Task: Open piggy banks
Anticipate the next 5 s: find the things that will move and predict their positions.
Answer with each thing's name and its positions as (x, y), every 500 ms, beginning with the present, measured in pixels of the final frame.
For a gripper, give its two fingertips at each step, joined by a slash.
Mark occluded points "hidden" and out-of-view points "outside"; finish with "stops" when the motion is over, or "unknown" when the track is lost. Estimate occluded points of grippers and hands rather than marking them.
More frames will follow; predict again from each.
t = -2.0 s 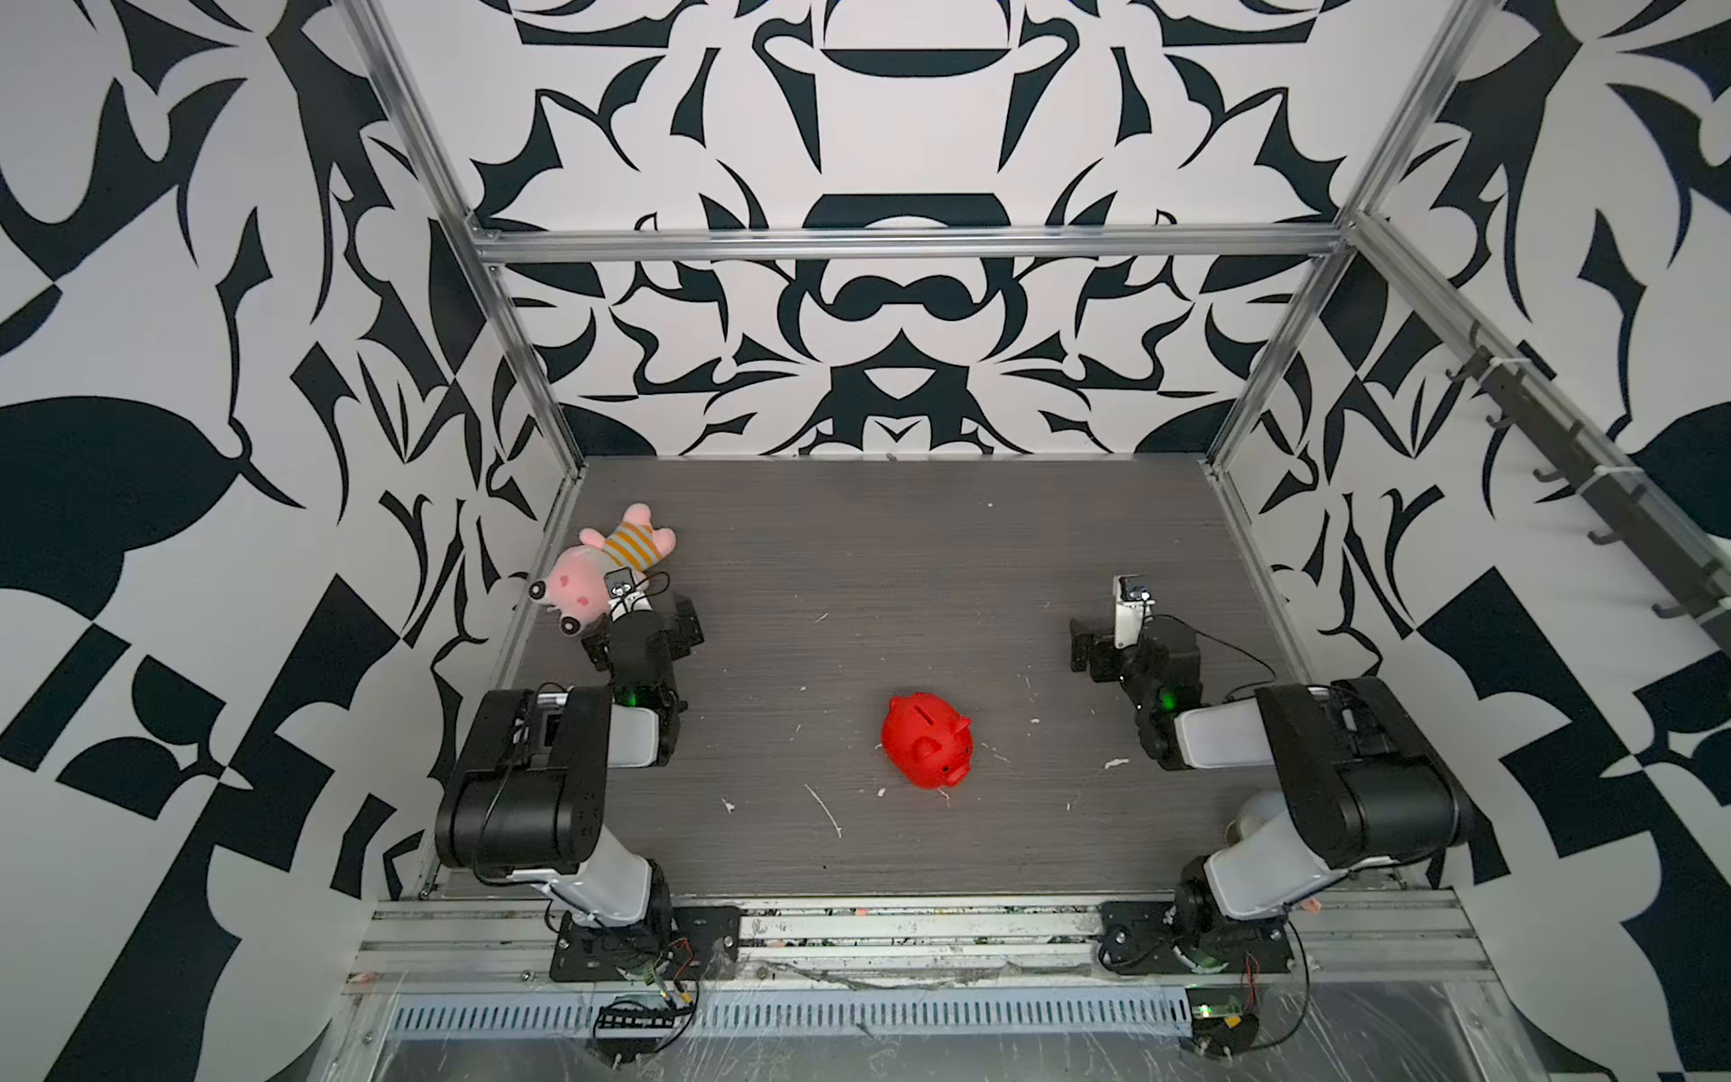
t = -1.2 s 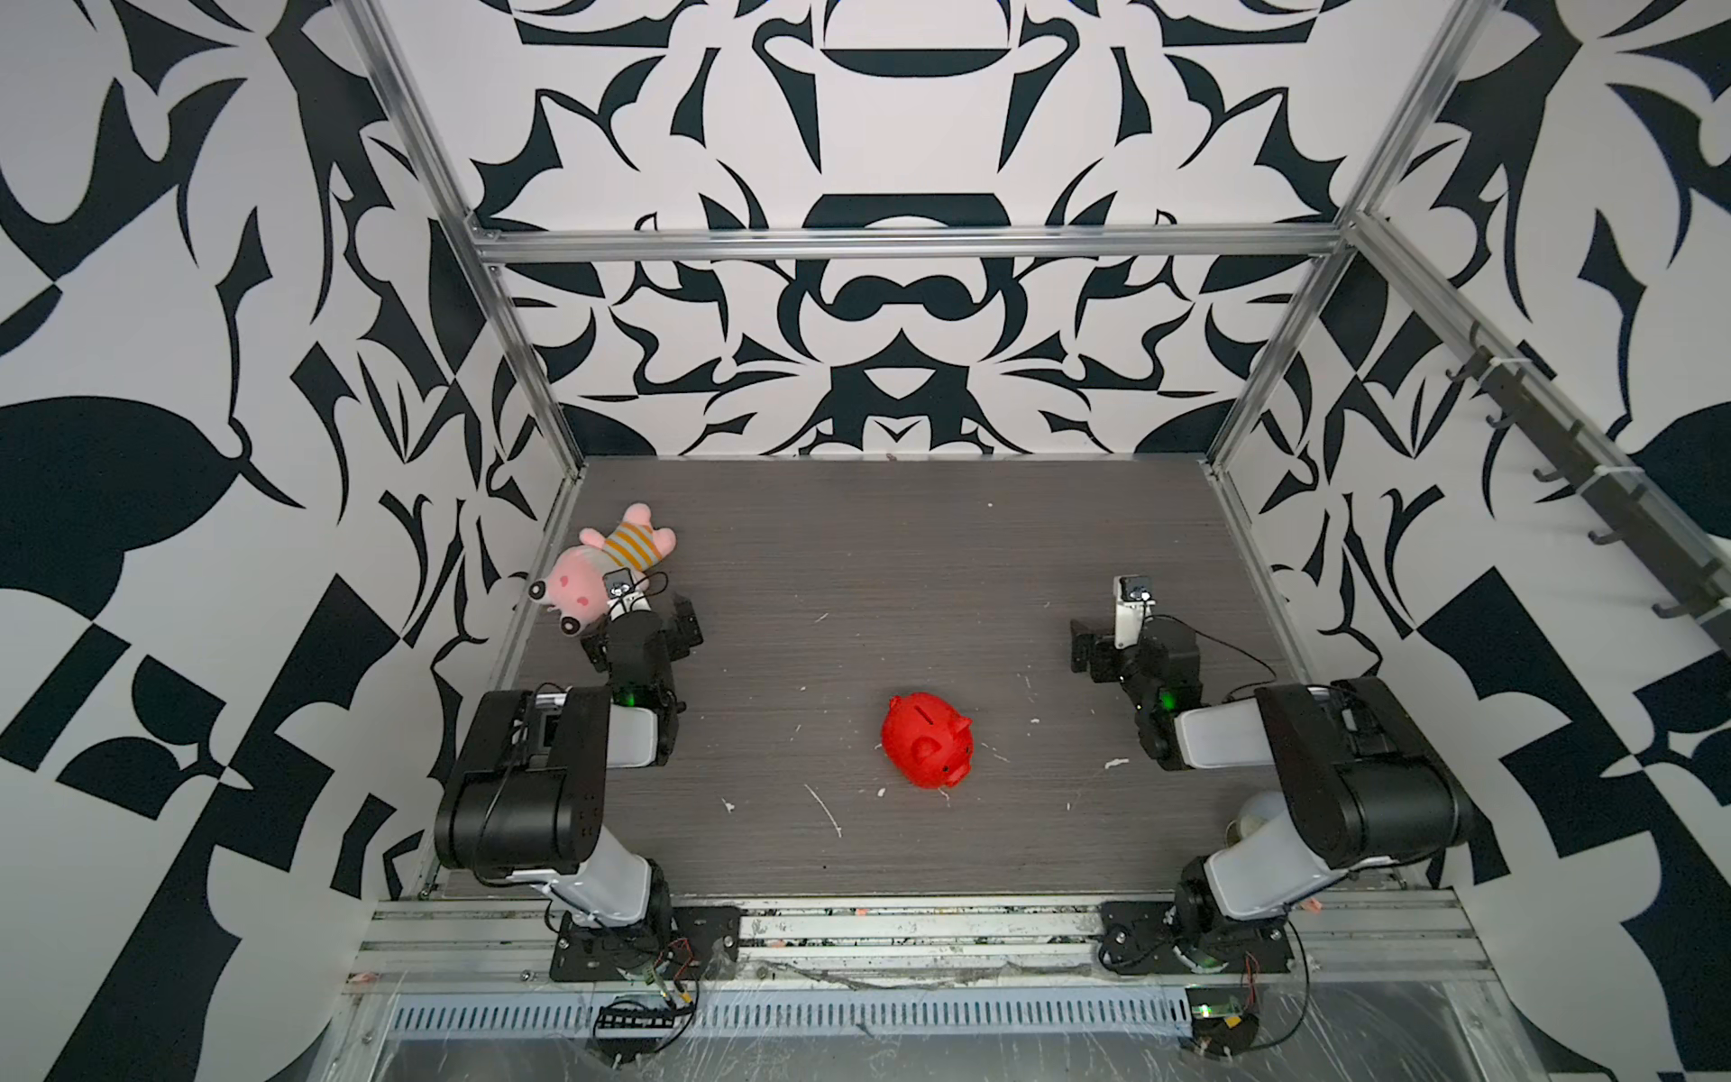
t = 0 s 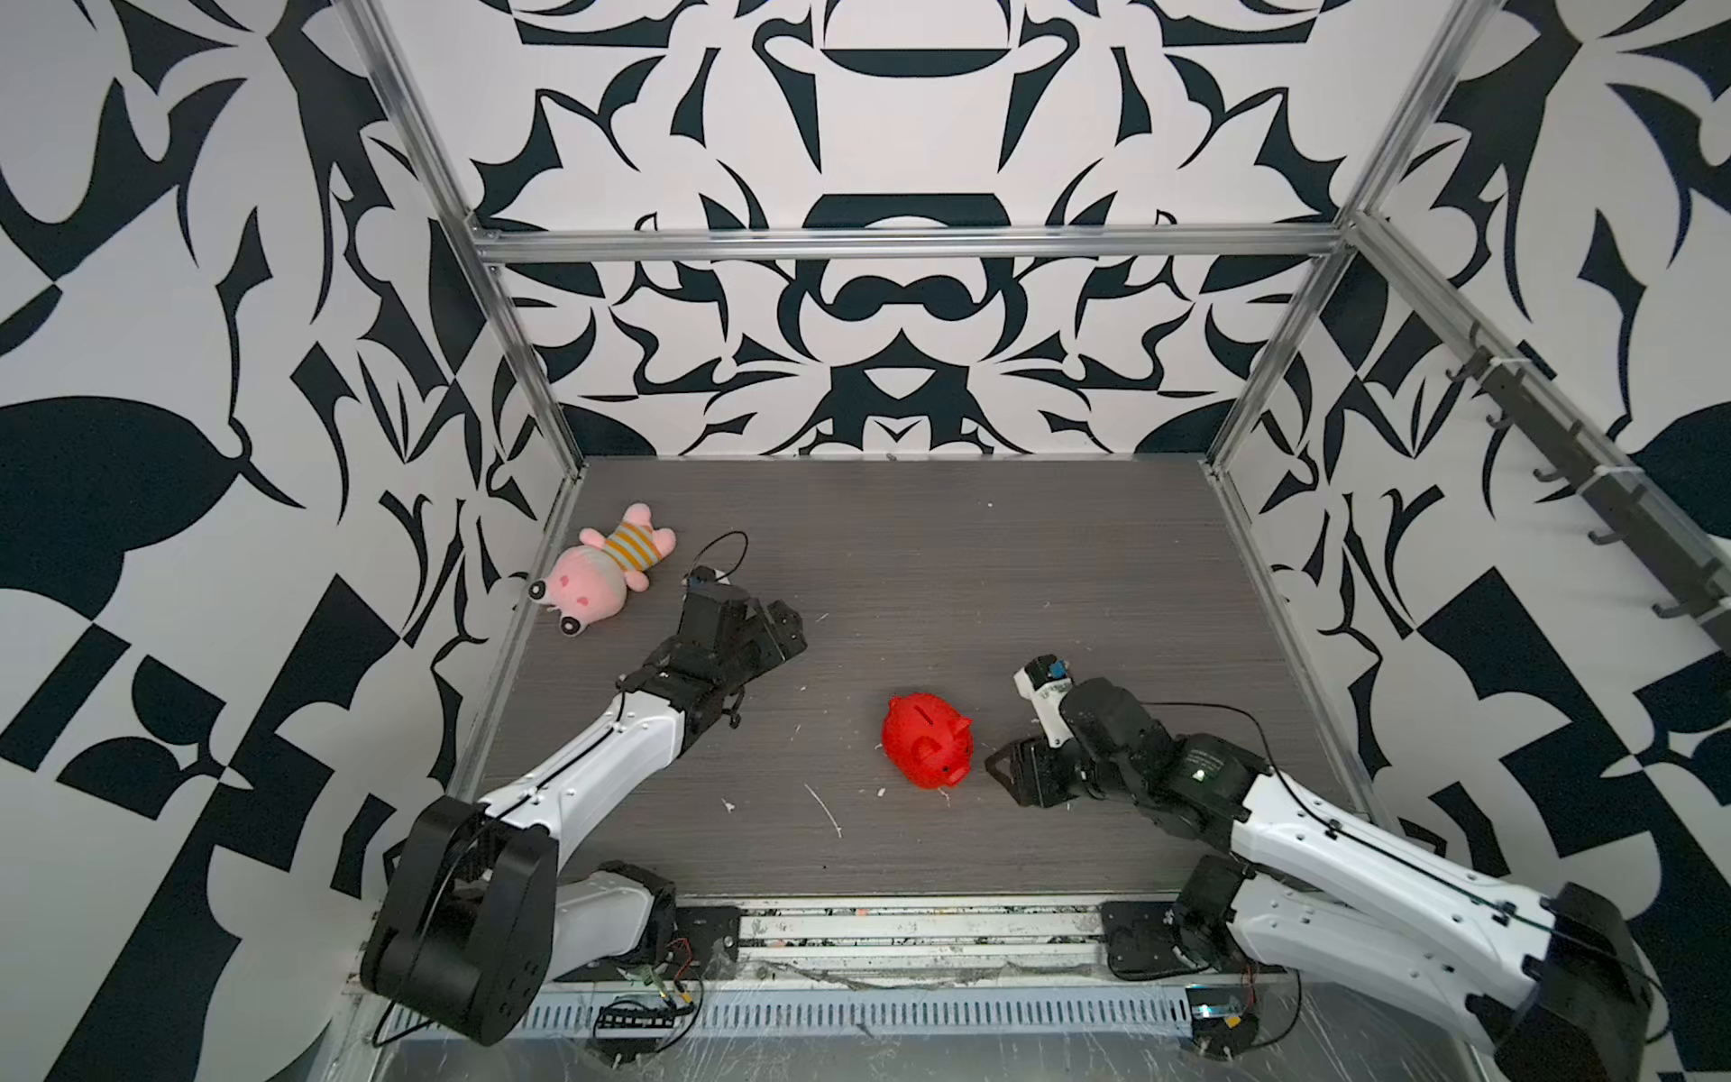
red piggy bank: (928, 738) (911, 717) (863, 658) (861, 659) (860, 660) (854, 661) (848, 665) (841, 666) (835, 672) (864, 679) (874, 676)
left gripper: (776, 603)/(803, 644) (775, 582)/(800, 624) (767, 601)/(793, 644) (817, 621)/(833, 670) (847, 636)/(860, 691) (833, 636)/(843, 691) (817, 640)/(826, 694) (813, 650)/(821, 701) (798, 652)/(806, 697) (812, 651)/(821, 676) (806, 643)/(817, 671)
right gripper: (1017, 801)/(987, 760) (935, 792)/(914, 759) (875, 722)/(861, 688) (889, 658)/(888, 634) (893, 630)/(899, 613) (877, 631)/(885, 618) (881, 648)/(887, 635) (872, 649)/(877, 635) (838, 647)/(844, 633) (827, 647)/(833, 634) (880, 635)/(885, 625)

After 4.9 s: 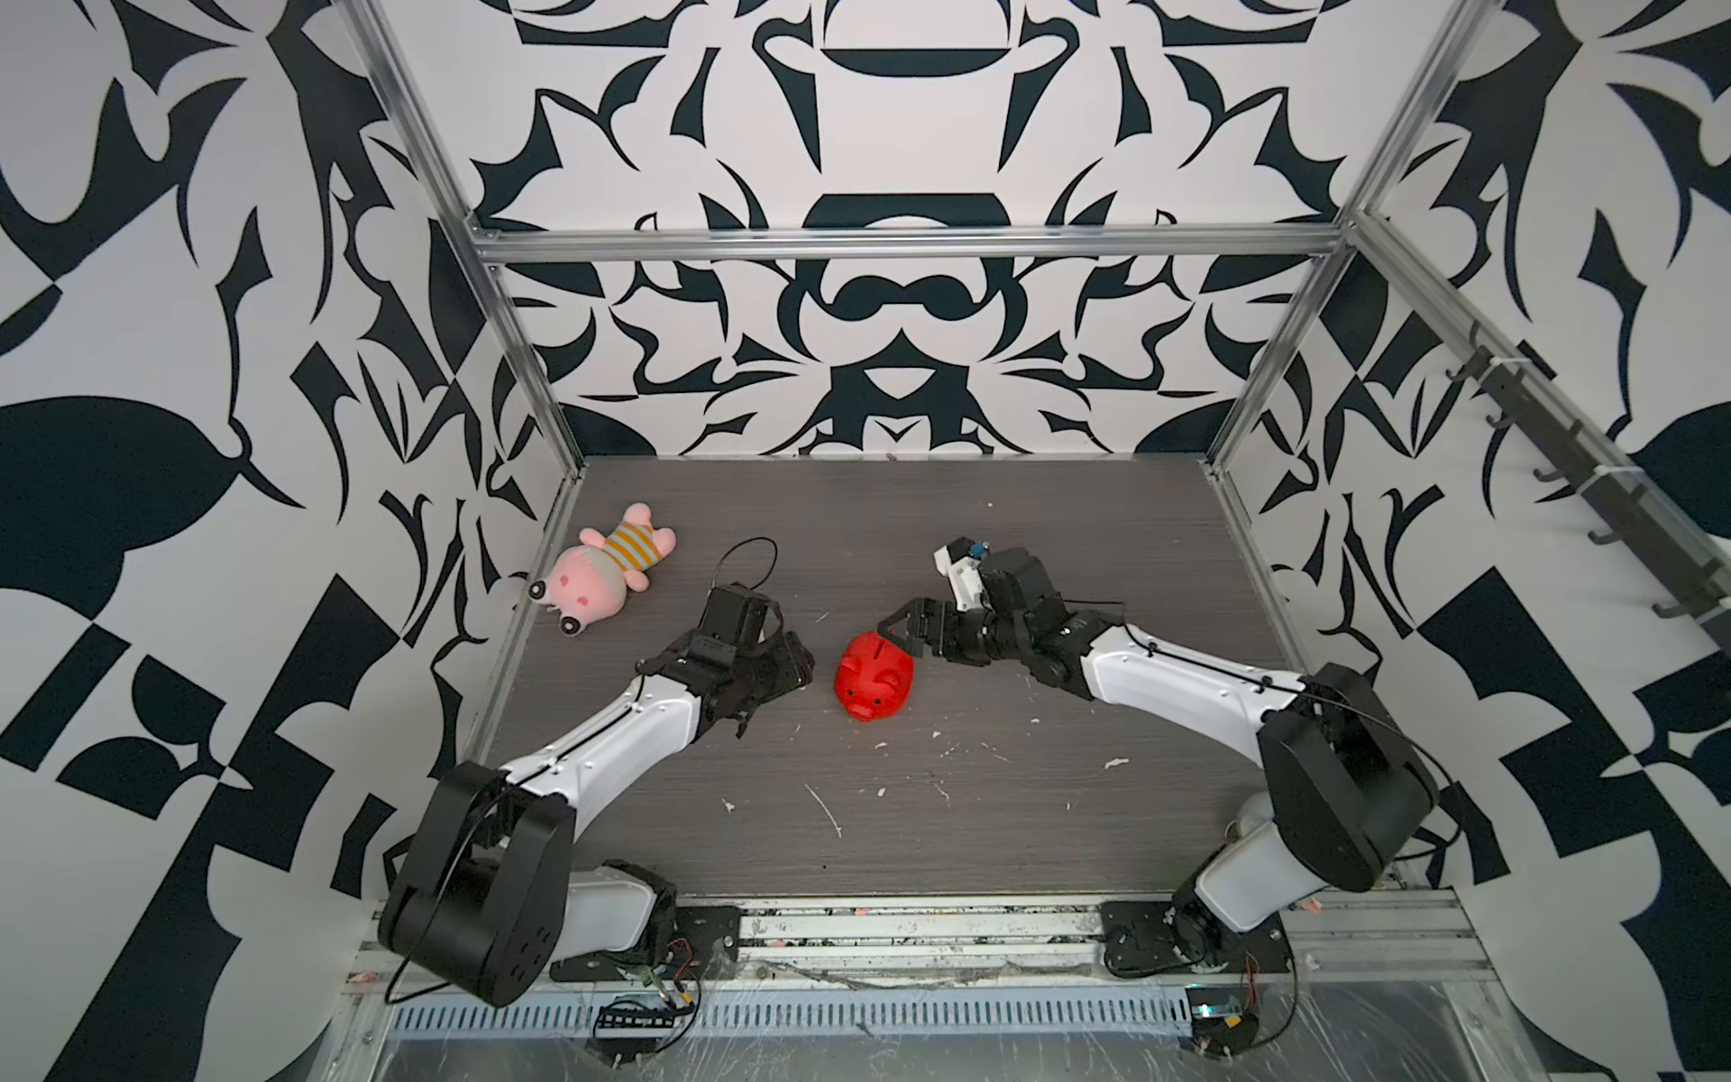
red piggy bank: (874, 676) (874, 676) (874, 676) (874, 674) (860, 660) (845, 654) (854, 662) stops
left gripper: (801, 644)/(811, 671) (843, 640)/(854, 675) (863, 663)/(871, 701) (879, 646)/(879, 690) (855, 628)/(849, 671) (814, 620)/(809, 662) (800, 624)/(799, 660) (815, 634)/(824, 664) (828, 601)/(848, 622) stops

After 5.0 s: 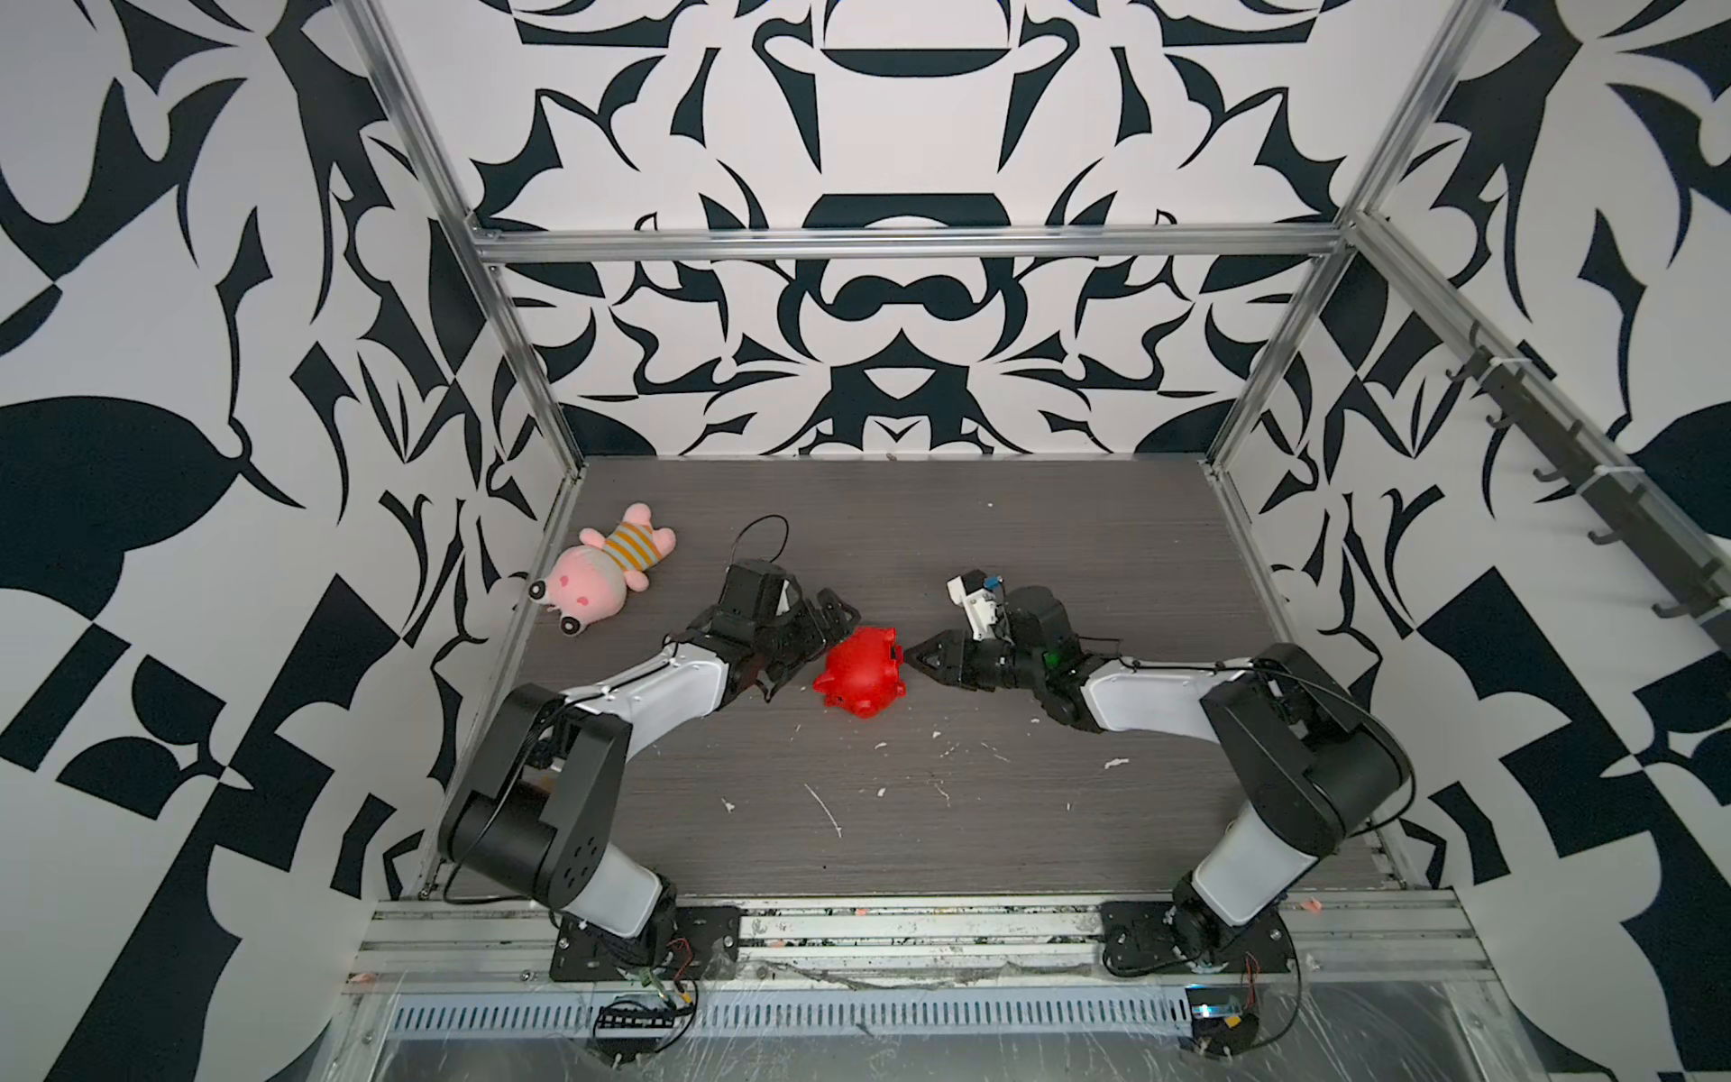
red piggy bank: (860, 671) (855, 676) (852, 671) (849, 676) (847, 668) (836, 668) (809, 687) (794, 690) stops
black round plug: (895, 665) (890, 671) (887, 665) (884, 671) (882, 663) (860, 657) hidden (811, 695) stops
left gripper: (830, 592)/(857, 617) (849, 582)/(879, 609) (847, 582)/(876, 609) (844, 582)/(876, 609) (838, 576)/(868, 601) (792, 560)/(825, 579) (773, 589)/(808, 607) (745, 588)/(783, 604) (720, 599)/(756, 622) (768, 641)/(741, 730) (773, 636)/(746, 726)
right gripper: (903, 657)/(909, 646) (893, 676)/(895, 665) (890, 665)/(893, 655) (884, 676)/(887, 663) (882, 671)/(884, 655) (857, 665)/(855, 649) (824, 716)/(819, 697) (827, 715)/(824, 696) (839, 705)/(839, 693) (828, 703)/(825, 687) (811, 703)/(811, 685)

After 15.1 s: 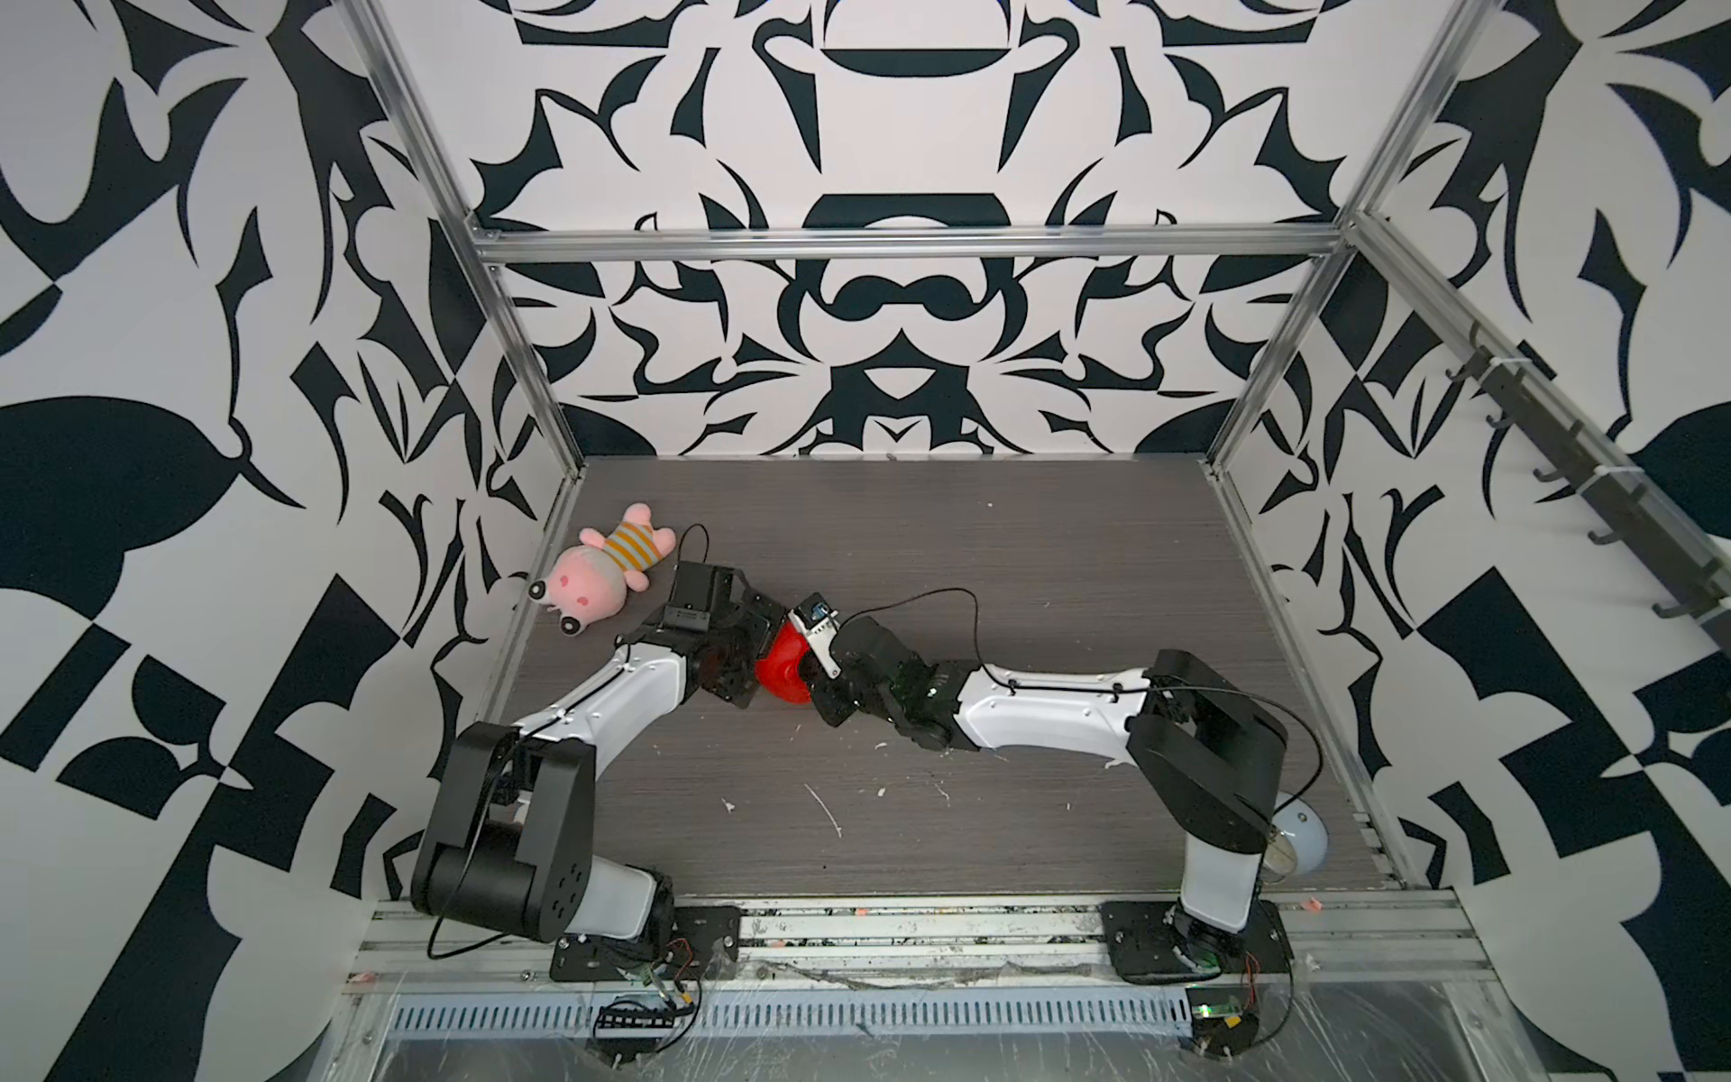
black round plug: (811, 668) (811, 668) (844, 657) (855, 660) (906, 644) (910, 672) stops
left gripper: (784, 609)/(749, 698) (790, 609)/(749, 698) (792, 617)/(755, 701) (792, 617)/(755, 701) (757, 590)/(711, 665) (733, 600)/(689, 665) (711, 599)/(655, 654) (594, 617)/(670, 607) (602, 619)/(695, 603) stops
right gripper: (811, 676)/(811, 660) (811, 676)/(811, 660) (844, 665)/(844, 649) (855, 668)/(855, 652) (903, 652)/(903, 636) (907, 680)/(905, 664) (911, 683)/(902, 660) (1054, 654)/(1051, 617) (1097, 682)/(1097, 639) (1088, 672)/(1088, 631) (1085, 666)/(1085, 626)

